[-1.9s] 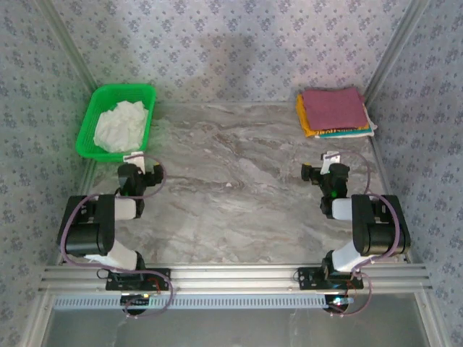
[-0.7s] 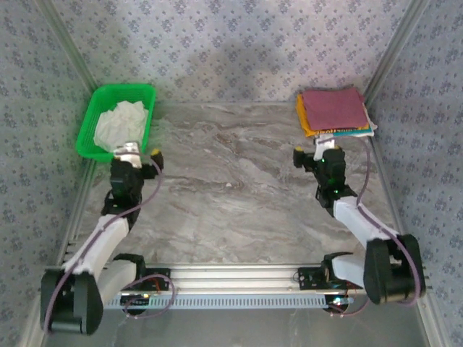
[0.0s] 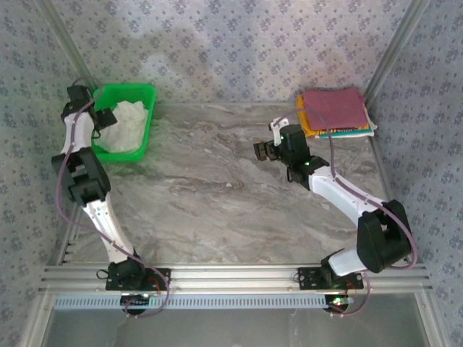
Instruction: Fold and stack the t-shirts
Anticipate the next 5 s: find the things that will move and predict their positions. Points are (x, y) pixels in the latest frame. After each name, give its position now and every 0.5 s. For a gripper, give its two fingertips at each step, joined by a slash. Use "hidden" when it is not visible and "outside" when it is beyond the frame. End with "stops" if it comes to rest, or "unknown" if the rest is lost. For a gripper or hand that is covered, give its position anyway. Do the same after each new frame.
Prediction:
white t-shirt with red print: (121, 127) (121, 127) (122, 127) (161, 147) (200, 168) (239, 189) (239, 189) (240, 189) (234, 187) (229, 184) (231, 189)
robot's left gripper: (88, 131)/(109, 120) (106, 132)/(126, 123) (114, 128)/(118, 125) (112, 68)/(112, 68) (183, 48)/(183, 48) (175, 155)/(189, 153) (211, 176)/(228, 185) (221, 188)/(221, 188) (185, 157)/(185, 157) (169, 151)/(169, 151) (186, 156)/(186, 156)
robot's right gripper: (260, 143)/(285, 136) (265, 146)/(291, 139) (266, 147)/(293, 140) (267, 145)/(293, 138) (287, 131)/(315, 129) (287, 143)/(314, 142) (270, 171)/(289, 169) (273, 174)/(277, 174) (282, 157)/(283, 157) (305, 143)/(306, 143) (319, 137)/(320, 137)

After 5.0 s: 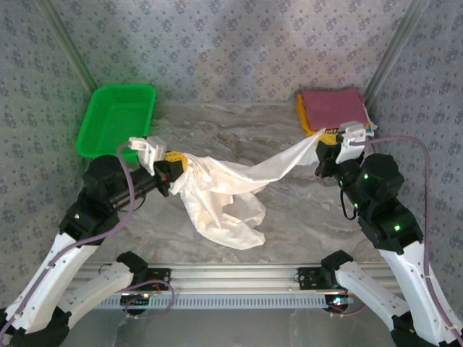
white t-shirt with red print: (231, 189) (239, 178) (237, 190) (237, 190) (234, 189) (223, 189) (214, 190) (210, 191) (210, 187) (219, 177) (228, 167)
robot's left gripper: (186, 156)/(186, 156) (165, 124)/(179, 126) (205, 163)/(223, 175) (251, 151)/(265, 168) (244, 165)/(245, 166) (219, 134)/(219, 134) (197, 136)/(197, 136) (177, 137)/(177, 137) (164, 135)/(164, 135) (163, 155)/(163, 155) (151, 138)/(151, 138)
robot's right gripper: (320, 136)/(320, 136) (323, 119)/(324, 119) (306, 127)/(316, 130) (322, 161)/(332, 167) (315, 170)/(325, 176) (268, 171)/(280, 173) (246, 179)/(257, 180) (251, 181)/(261, 181) (279, 163)/(279, 163) (315, 155)/(315, 155) (335, 139)/(336, 139)

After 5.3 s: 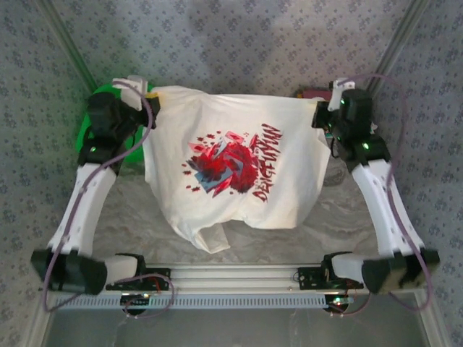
white t-shirt with red print: (233, 160) (232, 179) (232, 178) (230, 178) (224, 177) (219, 176) (219, 175) (220, 169) (221, 164) (222, 160) (222, 160)
robot's left gripper: (154, 95)/(156, 96) (157, 140)/(173, 142) (186, 138)/(192, 137) (190, 146)/(194, 145) (167, 152)/(171, 150) (182, 143)/(188, 141) (188, 137)/(193, 135) (194, 120)/(201, 118) (181, 106)/(196, 103) (162, 200)/(176, 195) (176, 199)/(187, 196)
robot's right gripper: (322, 104)/(323, 104) (302, 131)/(323, 134) (292, 158)/(297, 159) (285, 154)/(288, 155) (271, 146)/(276, 147) (275, 141)/(282, 143) (279, 137)/(285, 139) (283, 121)/(291, 126) (280, 113)/(293, 116) (277, 182)/(293, 180) (277, 181)/(293, 180)

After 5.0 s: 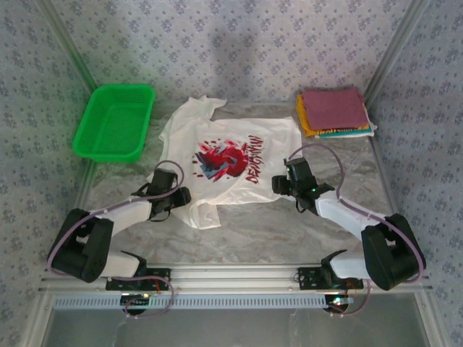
robot's left gripper: (176, 199)/(187, 196) (182, 188)/(184, 188) (208, 145)/(216, 145) (178, 186)/(191, 183) (178, 209)/(184, 208) (172, 192)/(177, 192) (180, 200)/(186, 199) (169, 186)/(169, 186) (191, 187)/(192, 189) (222, 199)/(229, 206) (182, 199)/(191, 199)
robot's right gripper: (277, 181)/(293, 180) (278, 179)/(294, 178) (278, 177)/(295, 177) (278, 173)/(295, 173) (276, 175)/(293, 174) (279, 175)/(296, 175) (280, 175)/(297, 175) (286, 175)/(304, 176) (288, 174)/(305, 175) (293, 173)/(311, 175) (284, 175)/(301, 176)

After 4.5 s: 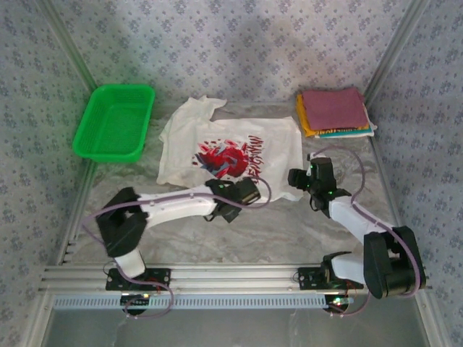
white t-shirt with red print: (226, 154) (226, 154) (226, 155) (225, 156) (223, 159) (220, 163) (222, 165) (225, 169) (225, 163) stops
robot's left gripper: (222, 199)/(229, 206) (182, 198)/(191, 198) (190, 199)/(199, 199) (193, 197)/(193, 197) (171, 209)/(171, 209) (164, 234)/(164, 234) (159, 231)/(159, 231) (156, 229)/(156, 229) (145, 195)/(145, 195) (125, 196)/(125, 196) (133, 180)/(133, 180)
robot's right gripper: (293, 173)/(310, 175) (285, 175)/(302, 176) (279, 175)/(296, 174) (291, 178)/(308, 182) (295, 191)/(306, 198) (293, 195)/(296, 197) (306, 193)/(307, 193) (307, 206)/(307, 207) (308, 198)/(308, 198) (304, 199)/(304, 199) (306, 191)/(306, 191)

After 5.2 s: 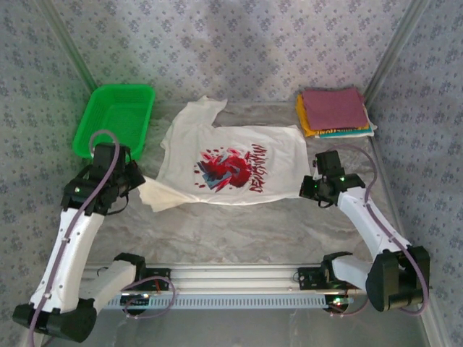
robot's left gripper: (133, 174)/(133, 174) (144, 152)/(144, 152) (147, 140)/(147, 140) (135, 166)/(135, 166) (139, 196)/(139, 196) (139, 195)/(139, 195) (140, 192)/(140, 192) (130, 191)/(130, 191) (119, 180)/(119, 180) (123, 191)/(123, 191) (131, 199)/(131, 199)
robot's right gripper: (306, 191)/(306, 191) (306, 177)/(306, 177) (305, 173)/(306, 173) (304, 192)/(304, 192) (303, 202)/(310, 207) (299, 211)/(310, 218) (305, 213)/(309, 215) (317, 206)/(317, 207) (317, 174)/(318, 174) (309, 206)/(314, 208) (303, 210)/(314, 216)

